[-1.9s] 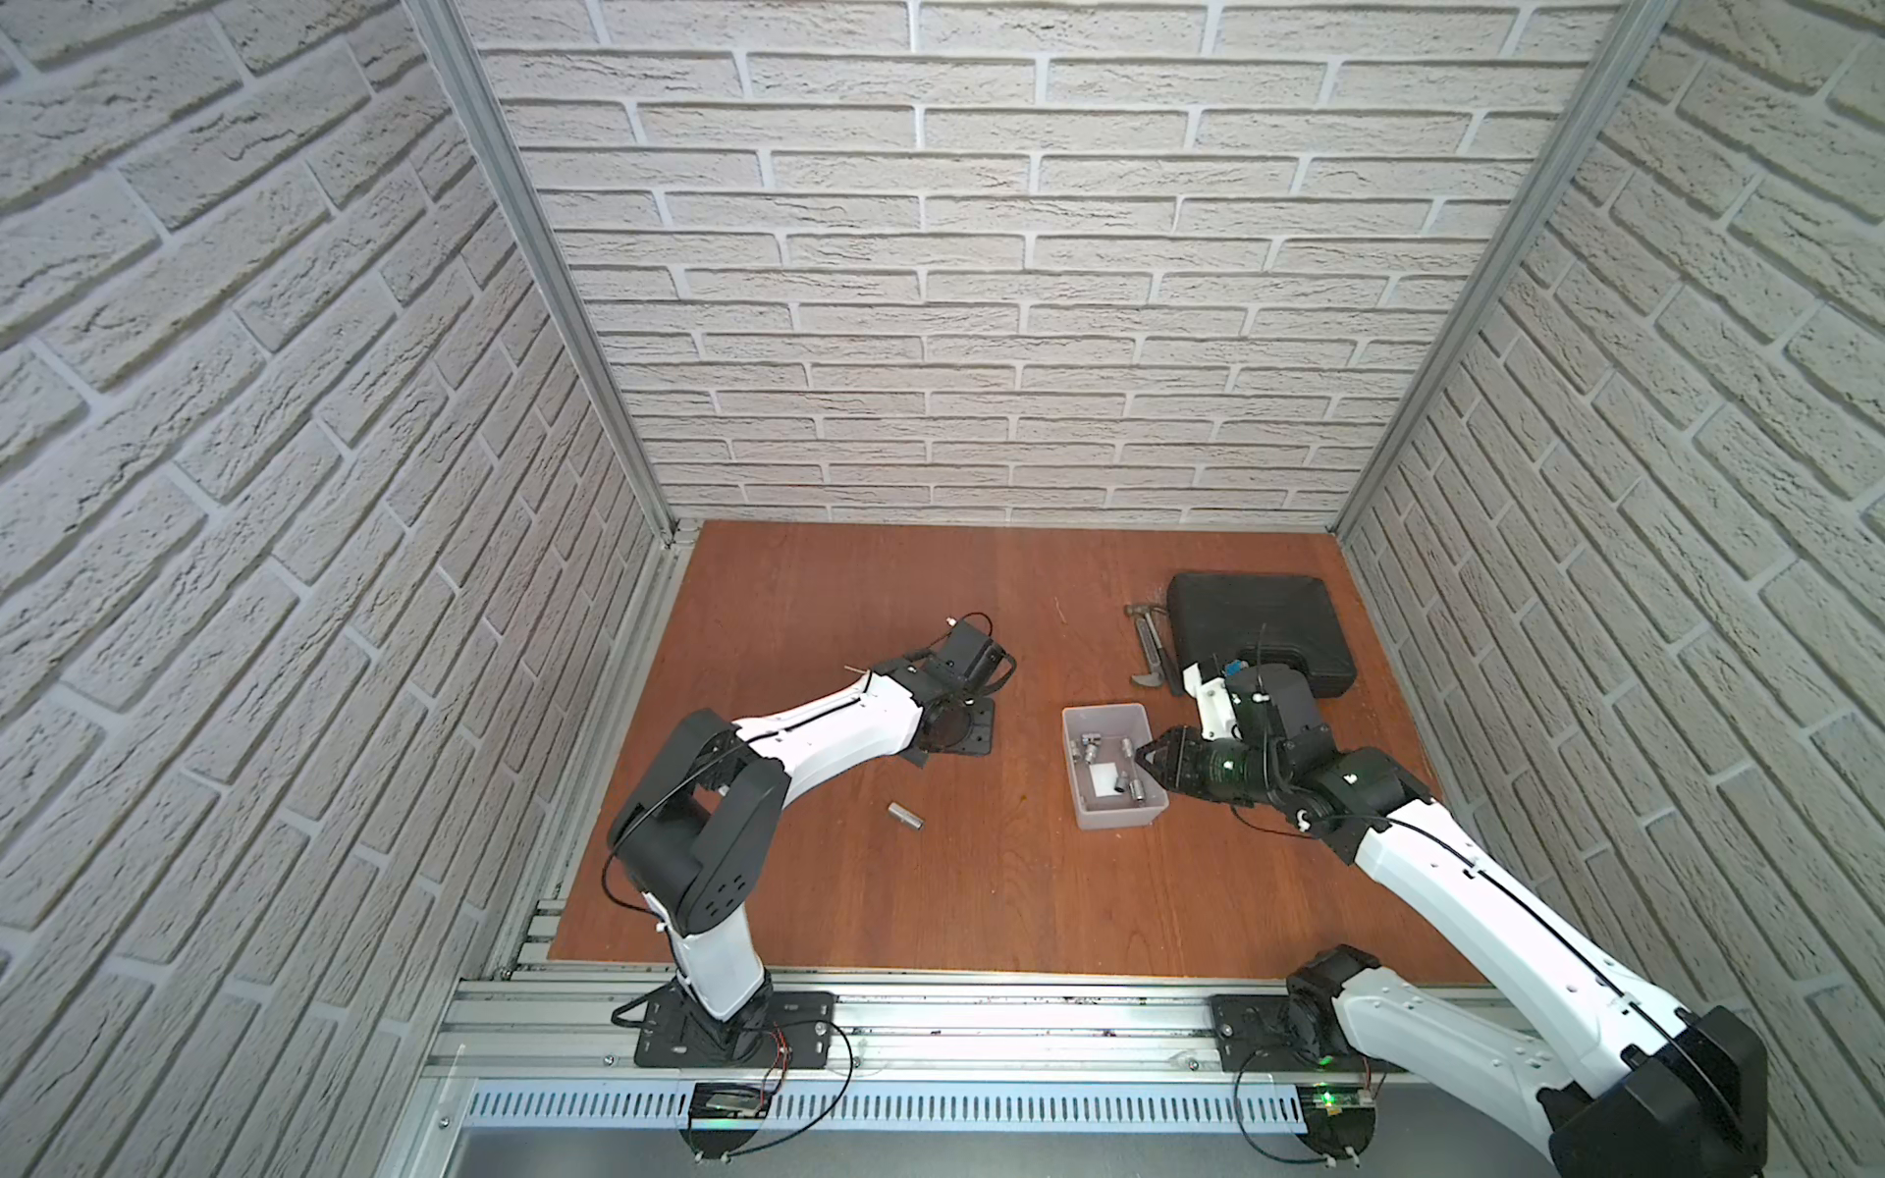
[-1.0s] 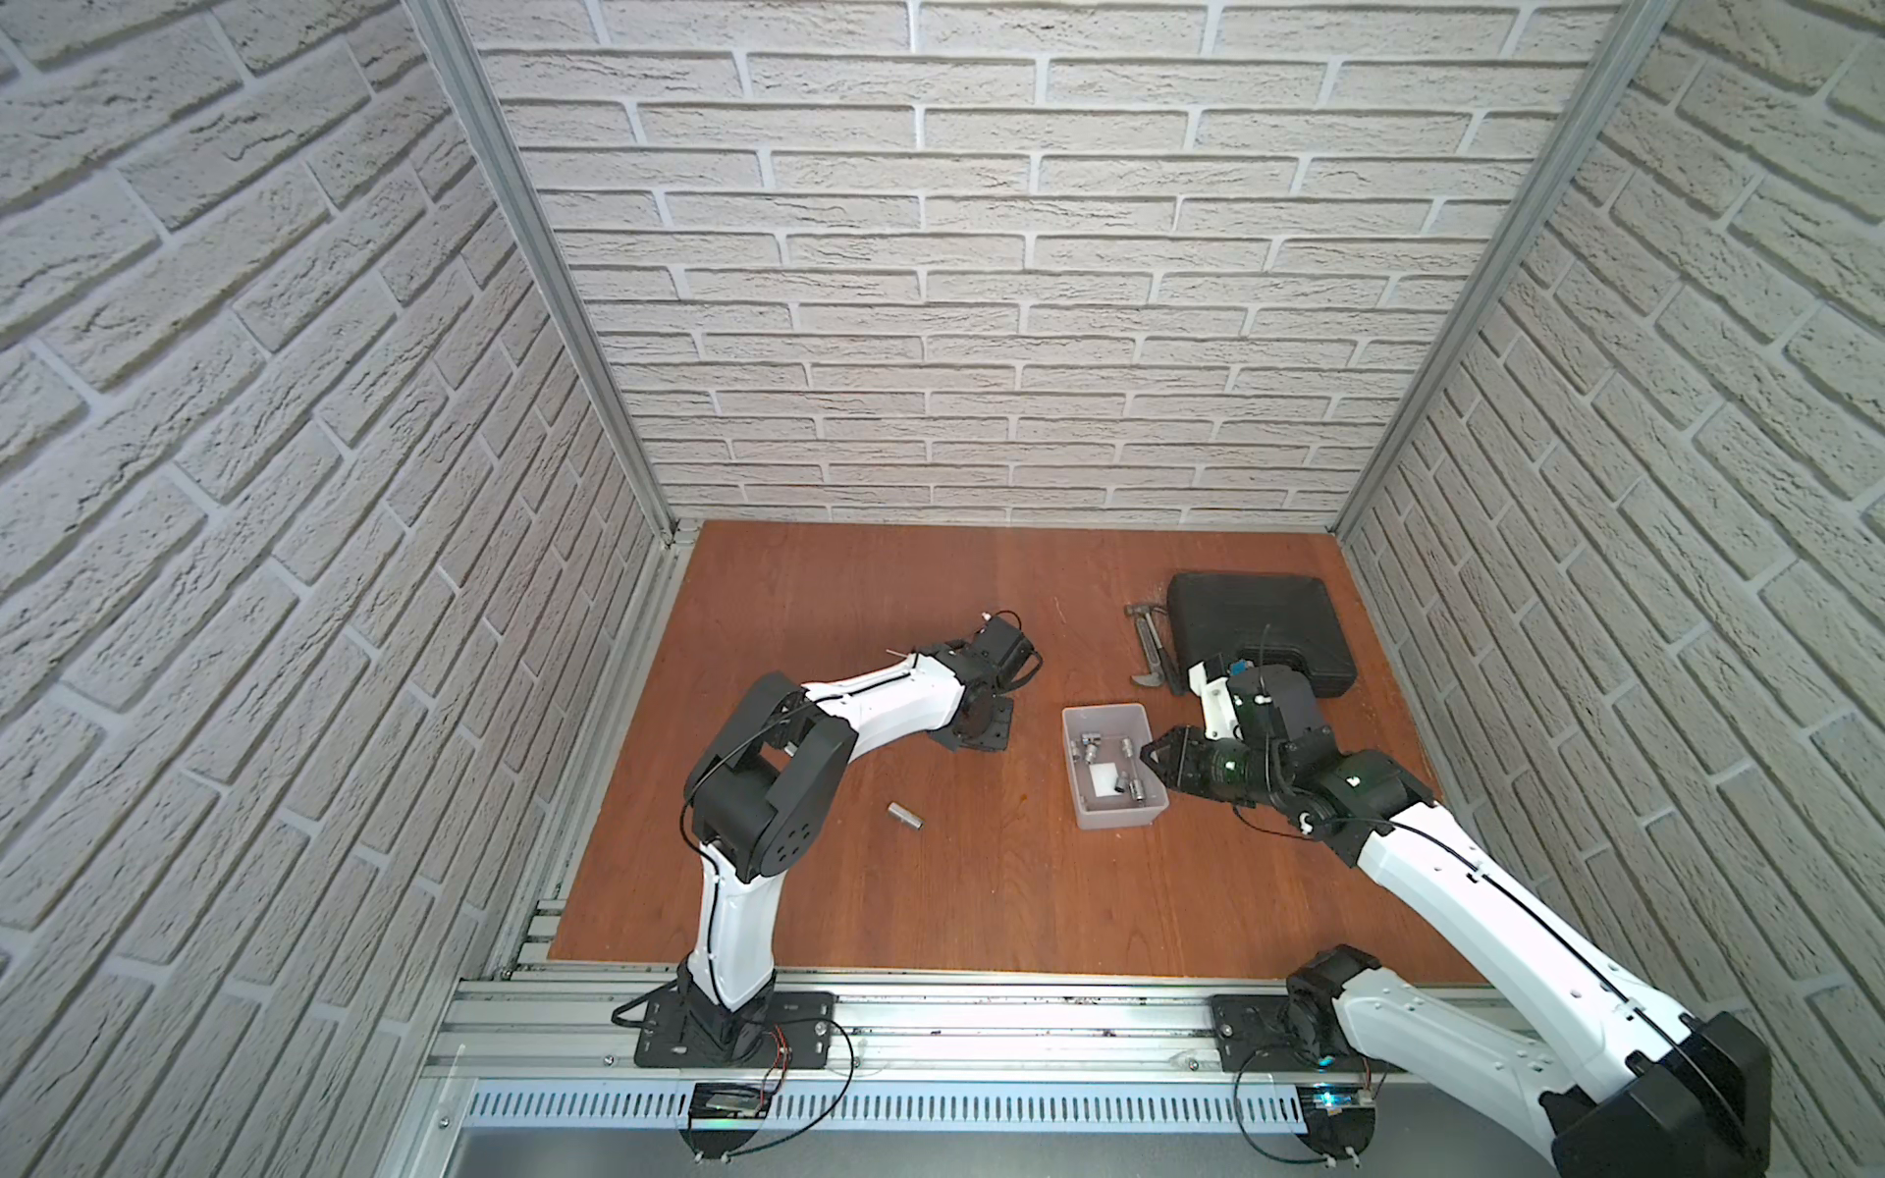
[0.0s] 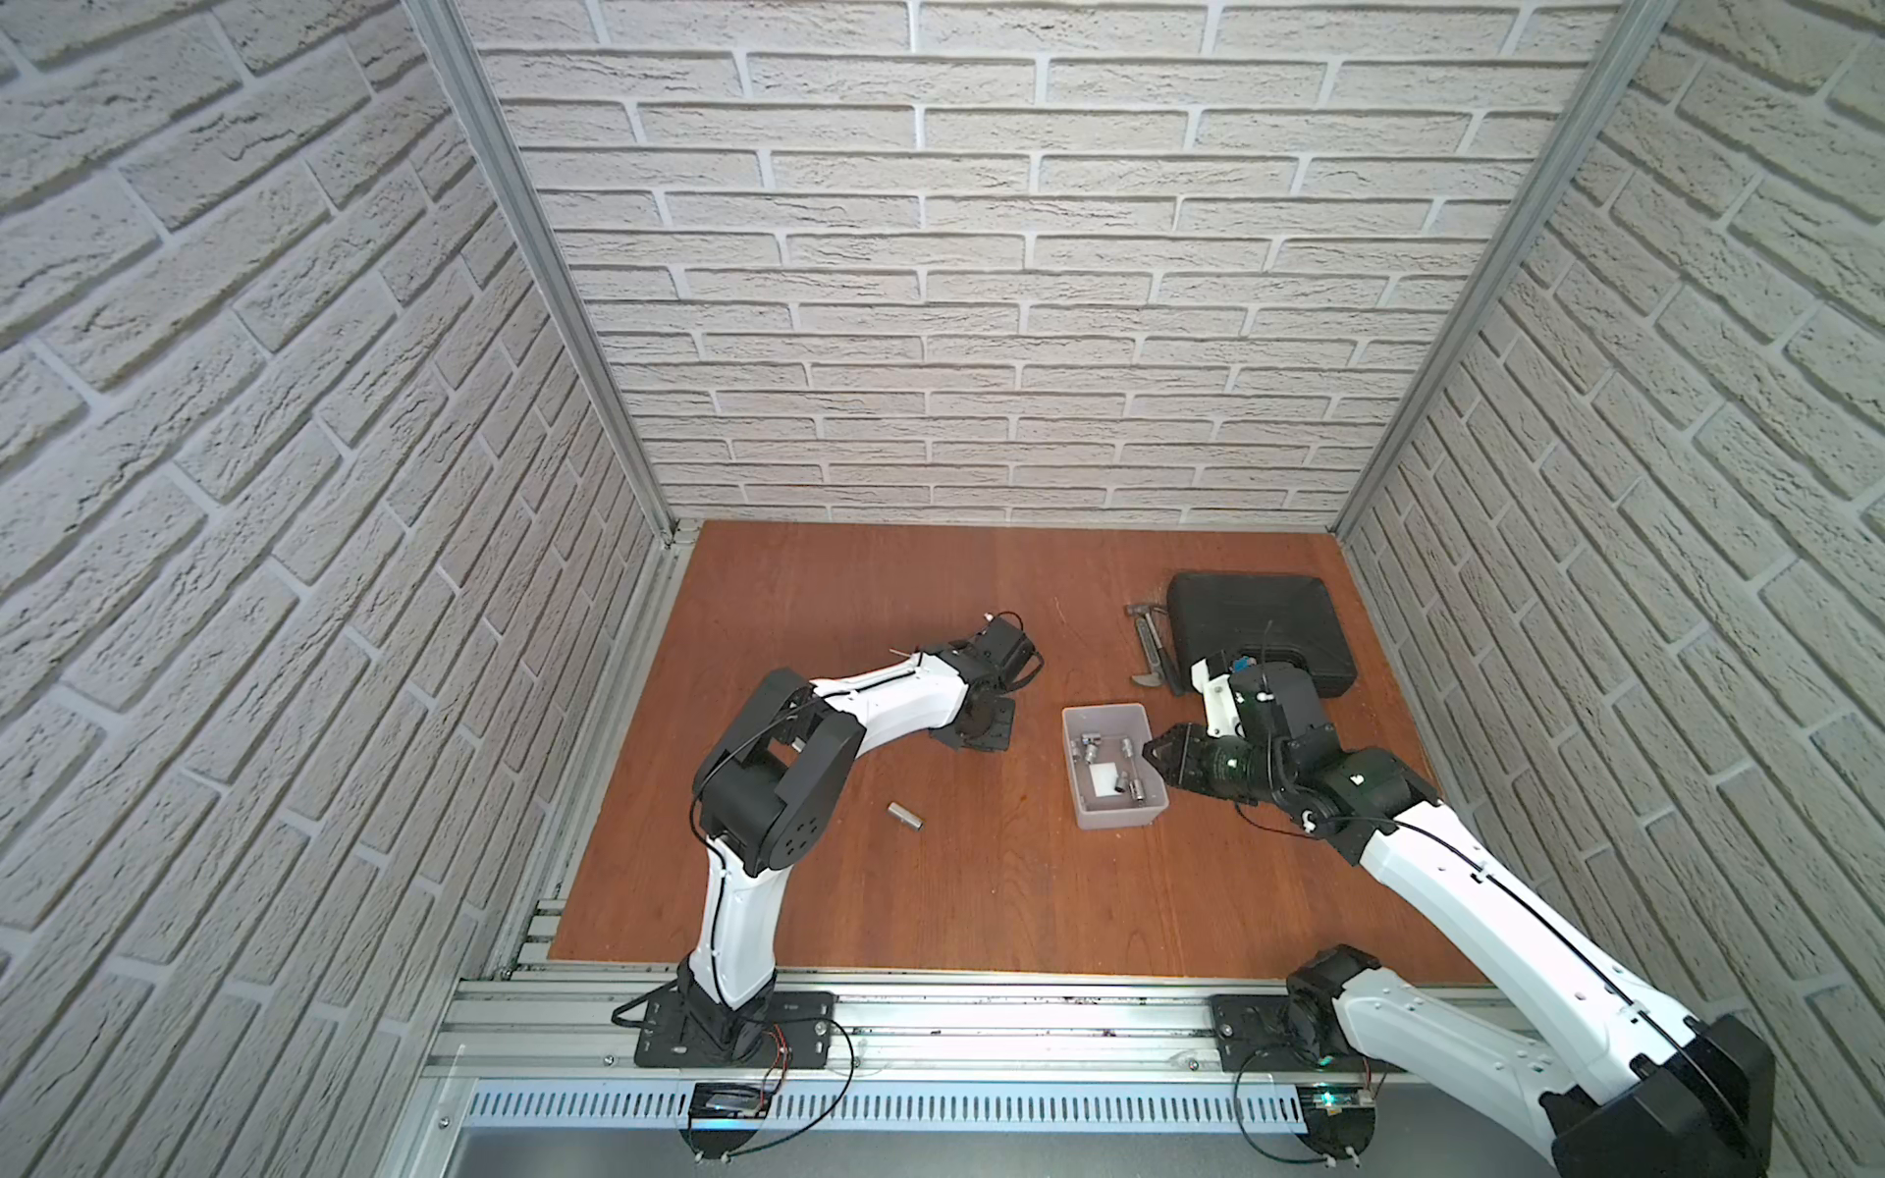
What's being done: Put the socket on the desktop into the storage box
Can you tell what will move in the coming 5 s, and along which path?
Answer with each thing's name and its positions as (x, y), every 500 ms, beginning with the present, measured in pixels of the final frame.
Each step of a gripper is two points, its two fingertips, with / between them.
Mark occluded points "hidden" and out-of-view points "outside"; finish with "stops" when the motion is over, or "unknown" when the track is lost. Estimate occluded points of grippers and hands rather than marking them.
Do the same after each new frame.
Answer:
small silver socket: hidden hidden hidden hidden (1053, 701) (1060, 704) (1066, 713) (1060, 727) (1090, 719) hidden hidden
robot's left gripper: (973, 735)/(988, 737) (974, 736)/(986, 738) (972, 731)/(984, 731) (1007, 721)/(1016, 720) (1046, 705)/(1052, 705) (1052, 705)/(1057, 705) (1056, 715)/(1064, 717) (1050, 730)/(1060, 733) (1103, 717)/(1113, 720) (1140, 722)/(1152, 726) (1149, 733)/(1161, 736)
robot's right gripper: (1141, 750)/(1158, 756) (1141, 748)/(1159, 754) (1111, 730)/(1126, 737) (1071, 718)/(1084, 724) (1078, 706)/(1090, 712) (1073, 706)/(1083, 712) (1082, 712)/(1094, 718) (1090, 730)/(1105, 736) (1140, 722)/(1157, 730) (1170, 728)/(1186, 738) (1173, 730)/(1188, 740)

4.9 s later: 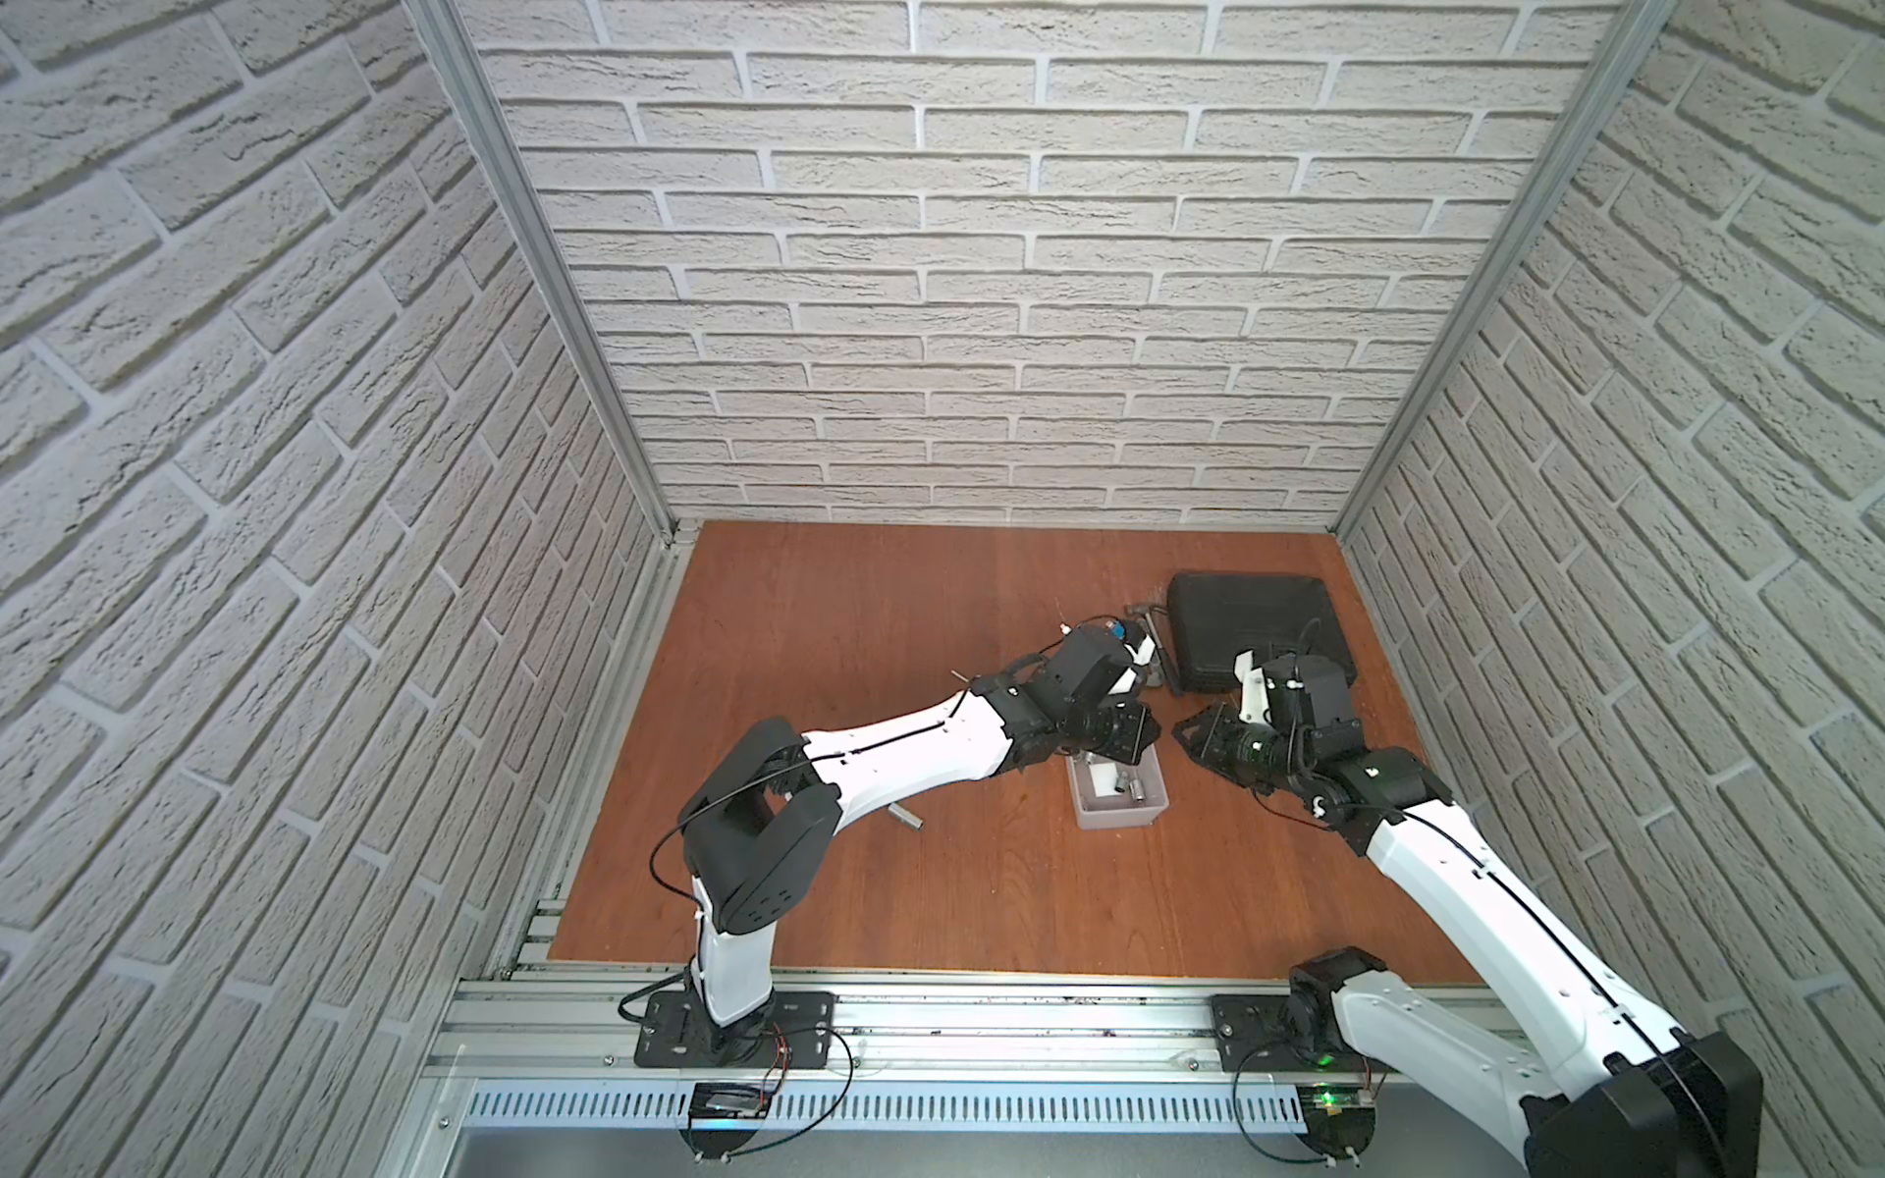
robot's left gripper: (1149, 733)/(1161, 736) (1148, 732)/(1160, 736) (1136, 740)/(1147, 744) (1135, 741)/(1148, 745) (1122, 730)/(1150, 740) (909, 693)/(954, 702) (829, 782)/(877, 777) (872, 798)/(915, 798) (888, 802)/(931, 803) (890, 816)/(927, 817) (896, 818)/(929, 818)
robot's right gripper: (1172, 728)/(1188, 738) (1174, 729)/(1189, 739) (1173, 730)/(1188, 740) (1172, 731)/(1188, 741) (1171, 732)/(1187, 742) (1143, 733)/(1159, 741) (1113, 731)/(1129, 737) stops

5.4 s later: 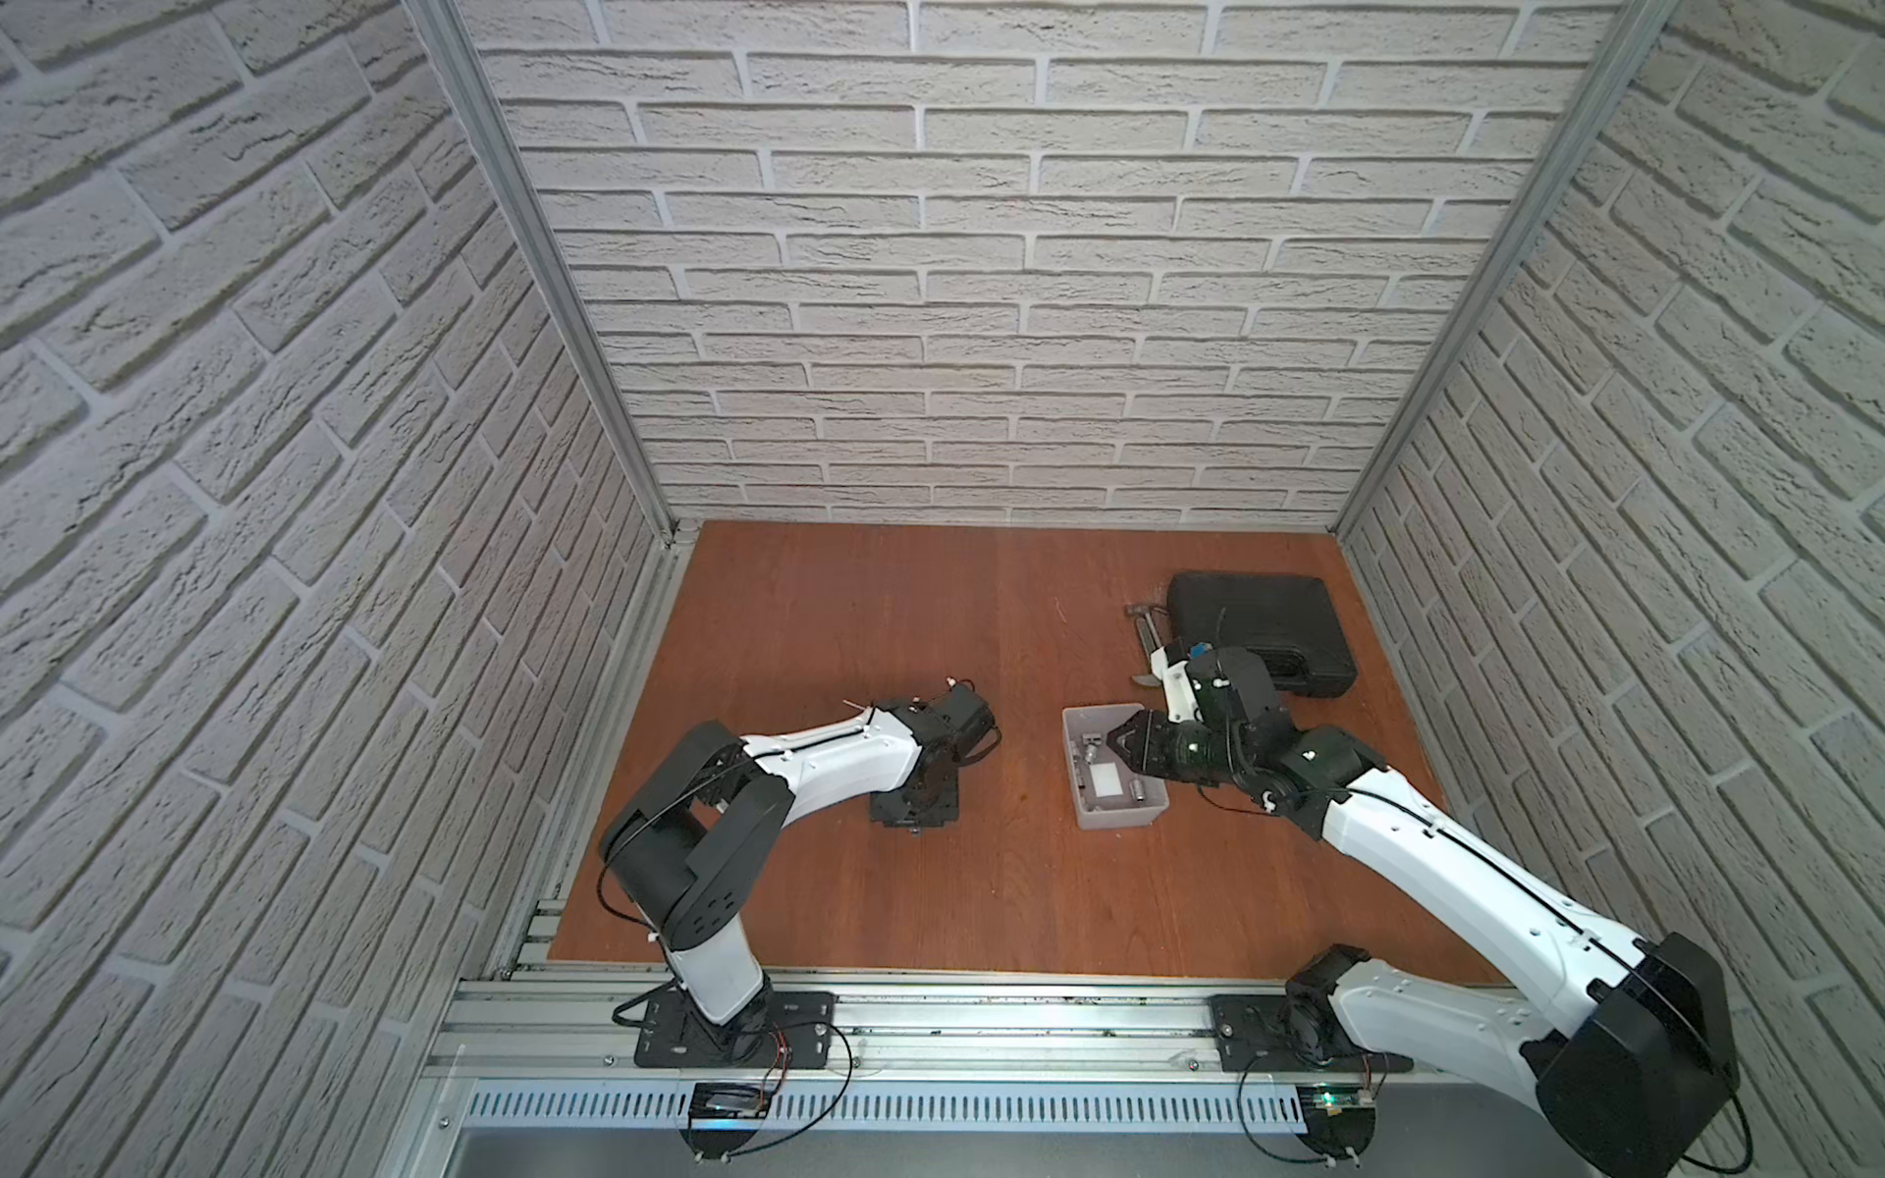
long silver socket: hidden hidden hidden (993, 748) (1000, 722) (1041, 699) (1104, 716) hidden hidden hidden hidden
robot's left gripper: (904, 816)/(924, 815) (910, 815)/(923, 815) (942, 790)/(955, 789) (987, 751)/(999, 750) (996, 719)/(1005, 716) (1032, 697)/(1041, 694) (1102, 715)/(1112, 714) (1119, 733)/(1130, 732) (1131, 757)/(1143, 756) stops
robot's right gripper: (1105, 739)/(1121, 744) (1104, 737)/(1121, 742) (1102, 735)/(1119, 739) (1087, 732)/(1102, 737) (1065, 738)/(1079, 741) (1102, 728)/(1123, 733) (1145, 715)/(1165, 724) stops

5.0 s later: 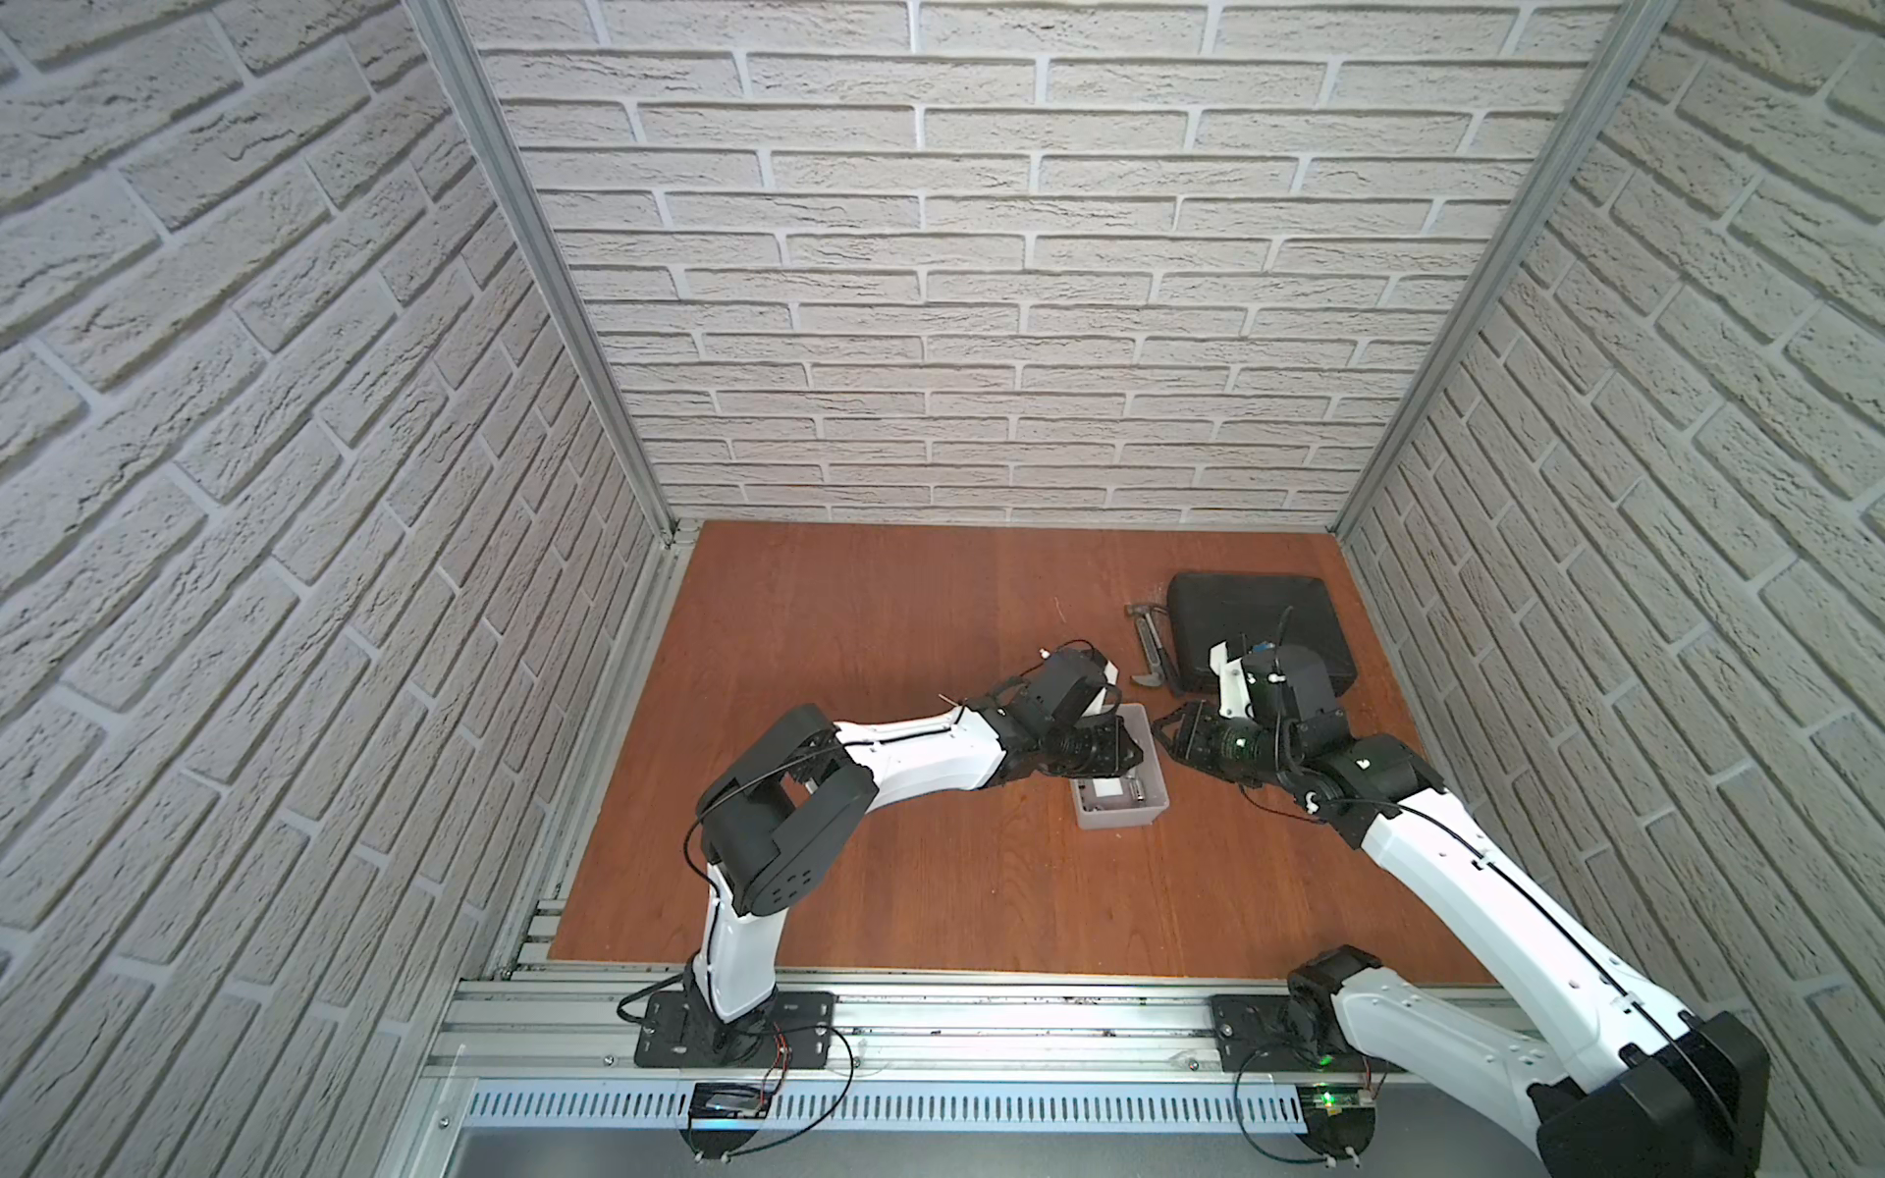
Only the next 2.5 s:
robot's left gripper: (1131, 761)/(1143, 760) (1099, 743)/(1163, 746) (838, 547)/(926, 549) (625, 721)/(697, 692) (692, 707)/(762, 695) (700, 698)/(770, 690)
robot's right gripper: (1152, 726)/(1172, 735) (1156, 726)/(1179, 737) (1218, 670)/(1251, 684) (1306, 687)/(1363, 714) (1202, 695)/(1269, 699) (1194, 681)/(1260, 680)

